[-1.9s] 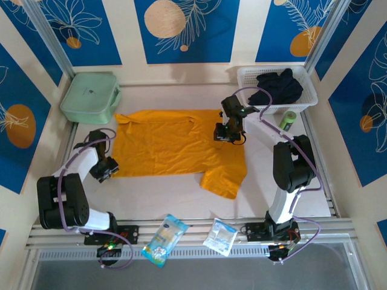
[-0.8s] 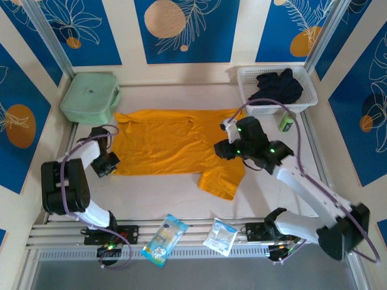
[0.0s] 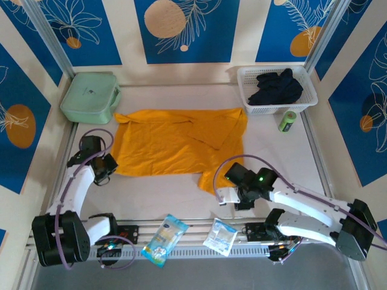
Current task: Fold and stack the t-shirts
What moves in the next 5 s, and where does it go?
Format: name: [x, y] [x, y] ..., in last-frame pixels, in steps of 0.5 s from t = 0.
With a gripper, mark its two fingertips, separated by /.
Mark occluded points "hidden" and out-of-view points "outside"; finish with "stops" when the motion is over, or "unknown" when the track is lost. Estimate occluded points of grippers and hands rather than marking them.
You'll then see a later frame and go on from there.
orange t-shirt: [183, 147] [183, 147] [183, 147] [186, 155] [186, 156] [184, 149] [183, 147] [182, 144] stops
robot's left gripper: [111, 170]/[111, 169] [112, 171]/[112, 171] [111, 170]/[112, 170] [111, 176]/[111, 175] [109, 173]/[110, 173] [109, 168]/[110, 167] [107, 164]/[107, 164] [108, 158]/[108, 158] [109, 147]/[109, 146] [111, 150]/[118, 147] [99, 145]/[117, 137]
robot's right gripper: [238, 204]/[237, 196] [232, 204]/[231, 198] [231, 192]/[231, 192] [244, 202]/[244, 202] [242, 186]/[242, 186] [233, 147]/[233, 147] [227, 132]/[227, 132] [225, 122]/[225, 122] [232, 121]/[232, 121] [234, 122]/[234, 122] [231, 119]/[235, 114]

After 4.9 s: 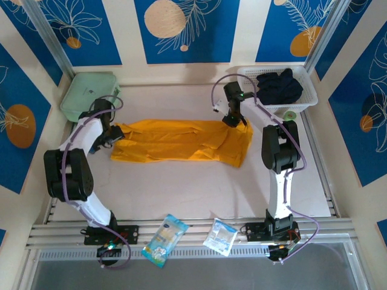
robot's left gripper: [101, 147]/[117, 139] [114, 144]/[132, 138] [136, 151]/[137, 151] [139, 153]/[139, 152] [139, 153]/[139, 152] [140, 153]/[140, 153] [144, 148]/[144, 148] [133, 152]/[135, 152] [127, 153]/[128, 153] stops
robot's right gripper: [232, 123]/[234, 119] [221, 136]/[233, 136] [212, 139]/[223, 143] [213, 142]/[224, 147] [203, 130]/[214, 135] [200, 119]/[210, 124] [231, 158]/[242, 161] [230, 163]/[239, 165] [239, 162]/[239, 162] [246, 155]/[246, 155] [242, 138]/[242, 138]

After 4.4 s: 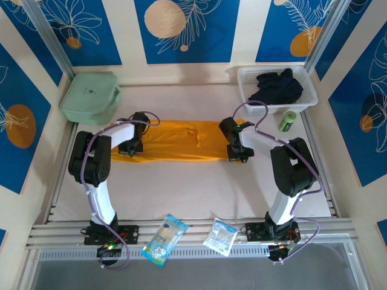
robot's right gripper: [244, 157]/[244, 157] [244, 142]/[244, 142] [229, 158]/[229, 157] [235, 152]/[245, 147] [242, 165]/[250, 174] [235, 163]/[239, 170] [237, 160]/[237, 160] [253, 163]/[253, 163] [251, 155]/[257, 157] [233, 163]/[237, 163] [242, 148]/[245, 148]

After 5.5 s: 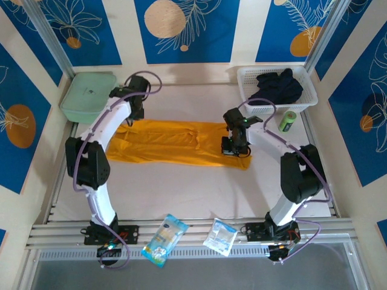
orange t-shirt: [181, 143] [181, 143] [180, 141] [171, 144] [179, 149] [180, 150] [180, 150] [181, 149] stops
robot's left gripper: [125, 116]/[131, 116] [141, 124]/[142, 125] [139, 131]/[140, 131] [136, 160]/[138, 161] [147, 169]/[157, 169] [140, 165]/[147, 165] [148, 167]/[152, 167] [154, 178]/[159, 176] [154, 180]/[165, 176] [142, 187]/[153, 184] [144, 197]/[152, 195]
robot's right gripper: [229, 154]/[230, 154] [228, 157]/[229, 157] [226, 149]/[226, 149] [220, 119]/[220, 119] [221, 114]/[221, 114] [214, 124]/[214, 124] [205, 140]/[205, 140] [198, 129]/[199, 129] [198, 126]/[203, 127] [201, 144]/[209, 143] [183, 169]/[190, 169]

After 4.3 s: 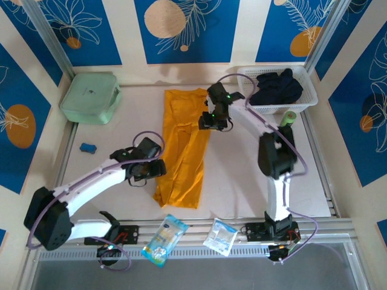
robot's left gripper: [145, 174]/[161, 170] [140, 198]/[148, 196] [146, 197]/[154, 195] [147, 199]/[155, 197] [147, 201]/[155, 199] [152, 196]/[157, 194] [155, 193]/[156, 193] [147, 196]/[147, 196] [138, 211]/[143, 209] [134, 201]/[147, 196] [153, 195]/[164, 193]
robot's right gripper: [203, 129]/[211, 129] [196, 169]/[203, 168] [171, 164]/[176, 163] [175, 156]/[175, 156] [174, 154]/[174, 154] [174, 154]/[174, 154] [174, 155]/[174, 155] [174, 154]/[174, 154] [175, 154]/[175, 154] [179, 154]/[181, 155] [194, 150]/[196, 150]

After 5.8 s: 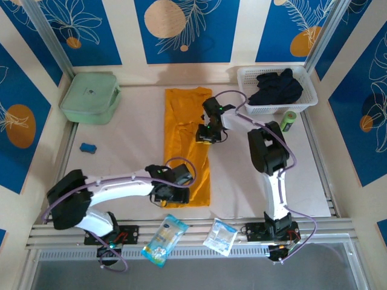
robot's left gripper: [166, 197]/[184, 199] [151, 137]/[175, 151] [161, 150]/[163, 175] [154, 165]/[149, 188] [157, 173]/[149, 193] [161, 198]/[155, 206] [167, 200]/[159, 210] [167, 202]/[158, 212] [168, 203]/[160, 211] [162, 208]/[162, 209] [163, 207]/[163, 207]
robot's right gripper: [199, 141]/[205, 142] [216, 132]/[232, 117] [219, 201]/[213, 184] [211, 204]/[203, 190] [213, 207]/[206, 197] [212, 204]/[211, 202] [208, 199]/[208, 199] stops

